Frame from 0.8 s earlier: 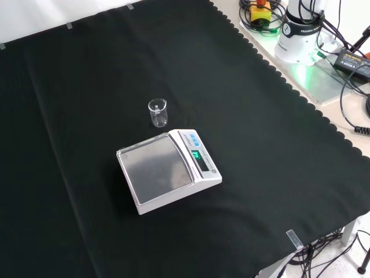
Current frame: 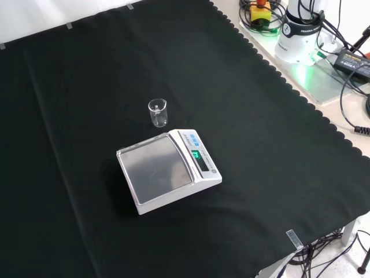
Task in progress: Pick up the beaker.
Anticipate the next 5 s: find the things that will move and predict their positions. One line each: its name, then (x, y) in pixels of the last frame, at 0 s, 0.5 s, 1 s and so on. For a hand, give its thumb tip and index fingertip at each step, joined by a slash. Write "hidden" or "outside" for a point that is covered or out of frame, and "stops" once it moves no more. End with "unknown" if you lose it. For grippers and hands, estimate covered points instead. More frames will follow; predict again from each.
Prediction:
white and black robot hand: outside outside outside outside (180, 41)/(138, 34) (180, 58)/(139, 54) (180, 75)/(140, 75) (180, 84)/(141, 85) (180, 90)/(143, 92) (179, 100)/(142, 102) (180, 110)/(143, 112)

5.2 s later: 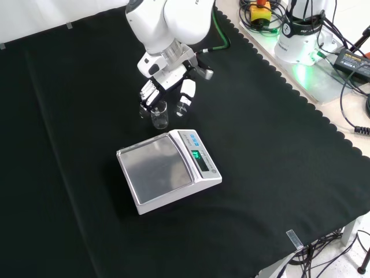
clear glass beaker: (159, 115) (161, 115) (162, 114) (163, 114) (161, 116) (161, 116) (161, 119) (162, 118) (164, 115) (165, 106) (165, 90)
white and black robot hand: (180, 114)/(143, 116) (180, 116)/(144, 119) (177, 113)/(143, 116) (177, 112)/(152, 113) (173, 115)/(154, 112) (176, 116)/(146, 110) (178, 123)/(141, 116) (176, 121)/(144, 114) (177, 117)/(150, 111) (177, 109)/(150, 102) (178, 92)/(149, 88)

